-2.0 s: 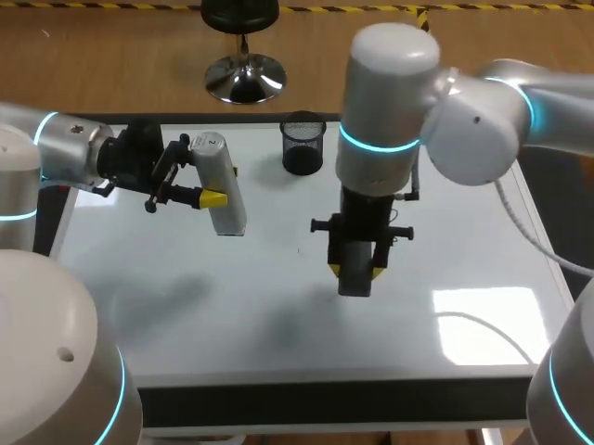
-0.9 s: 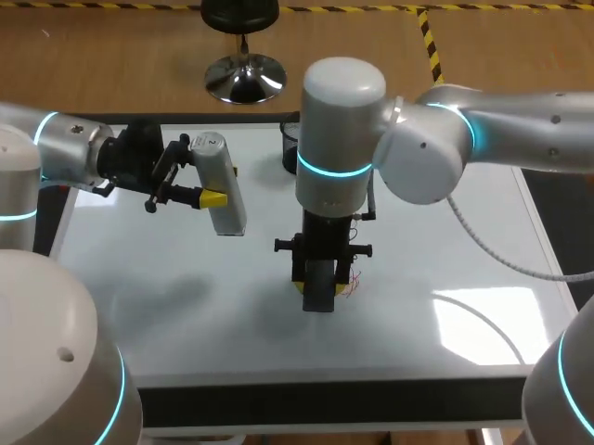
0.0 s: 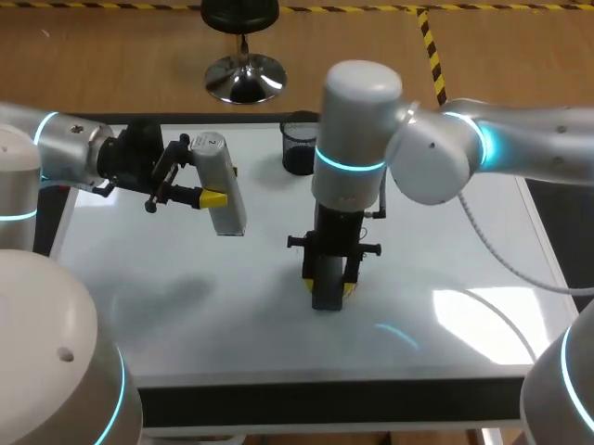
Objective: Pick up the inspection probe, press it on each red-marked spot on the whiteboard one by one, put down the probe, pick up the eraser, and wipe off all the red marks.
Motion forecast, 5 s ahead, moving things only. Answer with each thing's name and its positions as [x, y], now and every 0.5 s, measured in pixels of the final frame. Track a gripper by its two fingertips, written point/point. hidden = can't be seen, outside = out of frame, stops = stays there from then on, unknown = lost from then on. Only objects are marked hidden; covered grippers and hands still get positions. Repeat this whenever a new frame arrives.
black whiteboard eraser: [329, 282] [343, 280] [367, 287] [375, 286] [352, 278] [330, 273] [337, 270] [364, 269] [390, 271] [424, 269] [431, 267]
robot's right gripper: [314, 291]/[339, 294] [329, 290]/[354, 294] [351, 295]/[376, 303] [365, 296]/[391, 303] [337, 285]/[363, 290] [313, 282]/[339, 284] [321, 280]/[346, 284] [349, 279]/[374, 285] [373, 280]/[398, 287] [411, 283]/[437, 288] [417, 273]/[445, 276]

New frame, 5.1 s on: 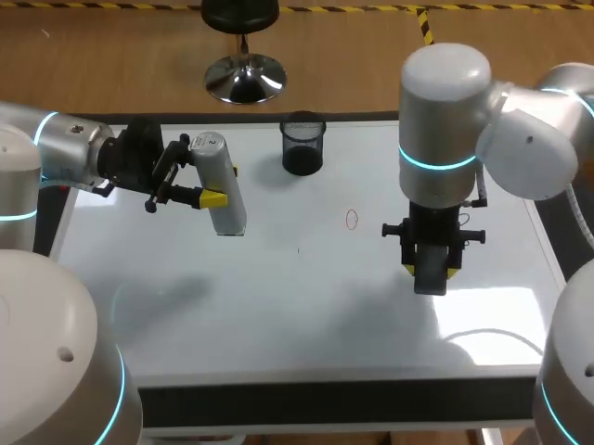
silver inspection probe: [219, 184] [219, 184] [219, 184] [219, 184] [219, 184] [223, 184] [245, 186] [282, 181] [311, 175] [338, 170] [354, 168]
black whiteboard eraser: [431, 266] [441, 261] [452, 256] [463, 250] [480, 242] stops
robot's left gripper: [237, 171]/[228, 194] [237, 171]/[228, 194] [237, 171]/[228, 194] [237, 171]/[228, 194] [237, 171]/[228, 194] [237, 171]/[228, 194] [262, 175]/[251, 198] [302, 172]/[292, 194] [333, 161]/[325, 182] [354, 157]/[348, 178] [371, 156]/[366, 176]
robot's right gripper: [417, 273]/[444, 276] [416, 273]/[444, 276] [418, 271]/[445, 273] [446, 260]/[473, 262] [464, 251]/[491, 253] stops

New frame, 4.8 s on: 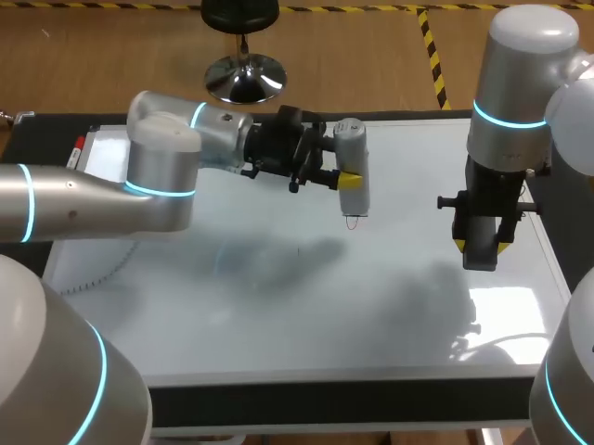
silver inspection probe: [353, 168] [355, 168] [344, 170] [347, 178] [350, 182] [351, 183] stops
robot's left gripper: [368, 156]/[363, 176] [370, 156]/[365, 176] [358, 158]/[355, 177] [360, 167]/[357, 186] [364, 171]/[362, 190] [363, 174]/[360, 193] [366, 177]/[363, 196] stops

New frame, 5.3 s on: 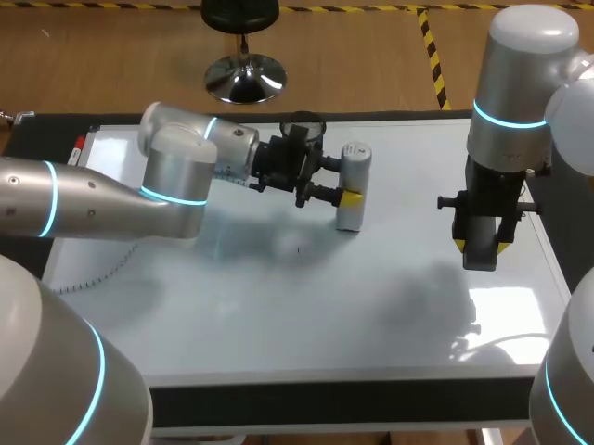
silver inspection probe: [353, 186] [352, 181] [346, 164] [336, 152] [317, 143] [291, 128] [271, 124] [248, 118] stops
robot's left gripper: [367, 177]/[363, 196] [366, 171]/[362, 190] [363, 146]/[359, 166] [353, 140]/[349, 160] [331, 130]/[329, 149] [304, 116]/[302, 135] [284, 111]/[281, 130] [260, 106]/[258, 125] stops

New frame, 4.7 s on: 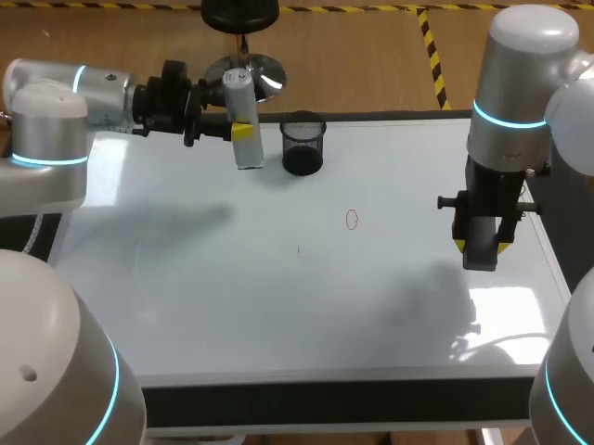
black whiteboard eraser: [480, 242] [478, 240] [453, 232] [423, 222] [394, 211] [361, 203] [342, 202] [332, 205] [332, 210] [350, 207] [348, 209]
robot's right gripper: [464, 251]/[491, 253] [463, 250]/[490, 252] [442, 249]/[468, 250] [413, 233]/[438, 232] [381, 222]/[406, 221] [350, 214]/[375, 211] [331, 213]/[355, 209] [321, 216]/[344, 212] [320, 222]/[342, 218] [337, 219]/[360, 217] [364, 214]/[387, 214]

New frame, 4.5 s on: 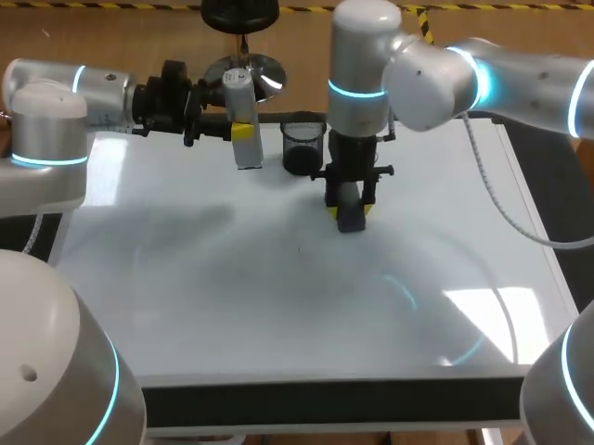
black whiteboard eraser: [350, 207] [348, 209] [346, 210] [333, 213] [326, 213] [332, 212] [343, 215] [370, 217] [394, 218] [414, 227] [437, 232]
robot's right gripper: [337, 219]/[360, 217] [364, 214]/[387, 214] [350, 216]/[373, 215] [321, 224]/[345, 221] [314, 225]/[337, 222] [320, 225]/[343, 223] [331, 228]/[354, 227] [358, 229]/[381, 231] [381, 230]/[404, 232] [399, 242]/[423, 243] [424, 242]/[449, 242]

